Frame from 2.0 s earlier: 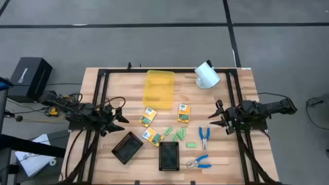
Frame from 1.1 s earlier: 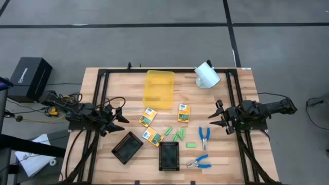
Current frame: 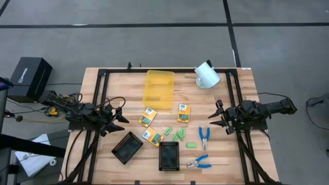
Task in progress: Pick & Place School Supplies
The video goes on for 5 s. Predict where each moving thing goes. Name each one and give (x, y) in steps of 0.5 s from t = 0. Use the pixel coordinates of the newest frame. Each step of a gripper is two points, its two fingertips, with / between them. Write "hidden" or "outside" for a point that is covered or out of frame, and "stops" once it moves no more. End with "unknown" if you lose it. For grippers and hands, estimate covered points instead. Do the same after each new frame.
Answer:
robot's left gripper: (129, 123)/(125, 129) (129, 123)/(125, 129) (129, 119)/(125, 127) (103, 87)/(98, 94) (98, 84)/(92, 91) (99, 83)/(93, 89) (119, 89)/(114, 94) (153, 90)/(155, 97) (151, 96)/(154, 103) (155, 95)/(157, 103) (154, 88)/(157, 95)
robot's right gripper: (209, 123)/(208, 119) (209, 123)/(208, 118) (209, 120)/(208, 116) (247, 86)/(244, 83) (249, 84)/(245, 81) (247, 85)/(243, 82) (243, 80)/(239, 78) (218, 74)/(219, 70) (218, 95)/(221, 92) (209, 122)/(211, 119) (206, 131)/(209, 130)

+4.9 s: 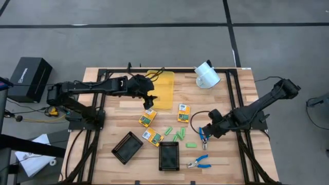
blue-handled pliers: (205, 138) (205, 138) (205, 138) (205, 138) (205, 138) (204, 138) (194, 132) (181, 137) (173, 150) (170, 157) (170, 158)
robot's left gripper: (154, 89)/(157, 96) (154, 87)/(157, 94) (154, 87)/(157, 94) (154, 86)/(156, 93) (152, 83)/(156, 90) (149, 87)/(152, 93) (146, 74)/(149, 79) (140, 72)/(142, 76) (142, 74)/(144, 78) stops
robot's right gripper: (206, 130)/(209, 128) (207, 133)/(210, 132) (208, 132)/(212, 132) (206, 132)/(210, 132) (205, 131)/(209, 131) (207, 130)/(208, 130) (194, 124)/(195, 125) (178, 126)/(178, 126) (170, 143)/(170, 143) (168, 151)/(169, 151) (166, 150)/(169, 149)

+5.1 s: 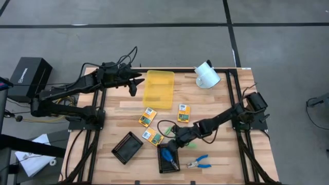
robot's left gripper: (142, 74)/(144, 79) (142, 75)/(144, 79) (145, 79)/(147, 83) (153, 89)/(154, 93) (154, 92)/(156, 95) stops
robot's right gripper: (165, 150)/(169, 148) (159, 140)/(162, 139) (176, 140)/(178, 138) (207, 162)/(208, 158) (208, 163)/(207, 157) (203, 161)/(203, 155) (201, 159)/(201, 154) (202, 160)/(202, 155) (204, 160)/(204, 155) (204, 155)/(203, 153) (202, 155)/(202, 154)

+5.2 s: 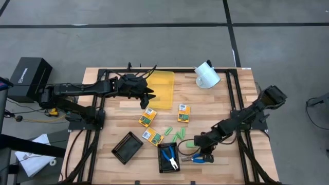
blue-handled pliers: (195, 159) (185, 149) (170, 146) (167, 149) (166, 154) (165, 158) stops
robot's left gripper: (154, 91)/(156, 95) (154, 90)/(156, 94) (151, 82)/(154, 86) (150, 80)/(153, 83) (151, 81)/(154, 85) (152, 84)/(155, 88) (153, 85)/(155, 88) (153, 85)/(155, 89) (153, 85)/(155, 89) (153, 85)/(155, 89) (155, 91)/(156, 95)
robot's right gripper: (200, 157)/(200, 156) (188, 146)/(188, 146) (173, 150)/(173, 149) (172, 150)/(173, 150) (166, 173)/(166, 173) (170, 168)/(171, 168) (174, 167)/(175, 167) (177, 166)/(178, 166) (175, 165)/(177, 164) (169, 163)/(174, 162) (170, 139)/(177, 137)

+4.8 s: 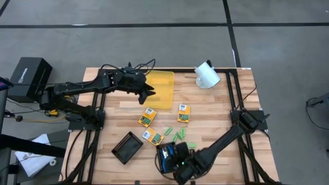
robot's left gripper: (154, 90)/(156, 94) (155, 91)/(156, 95) (155, 89)/(156, 93) (151, 95)/(153, 98) (151, 97)/(152, 100) (151, 89)/(153, 92) stops
robot's right gripper: (167, 155)/(174, 152) (177, 123)/(184, 119) (180, 117)/(185, 114) (178, 134)/(182, 130) (176, 130)/(179, 127) (179, 123)/(182, 119) (185, 126)/(187, 121) (185, 124)/(187, 120) (183, 121)/(185, 117) stops

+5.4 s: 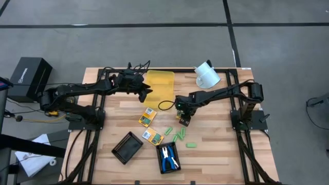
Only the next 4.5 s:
robot's right gripper: (183, 119)/(185, 115) (184, 114)/(186, 111) (186, 111)/(186, 111) (180, 99)/(181, 99) (186, 111)/(190, 113) (183, 115)/(187, 117) (185, 112)/(189, 115) (183, 110)/(187, 112) (183, 113)/(187, 116) (182, 111)/(185, 113)

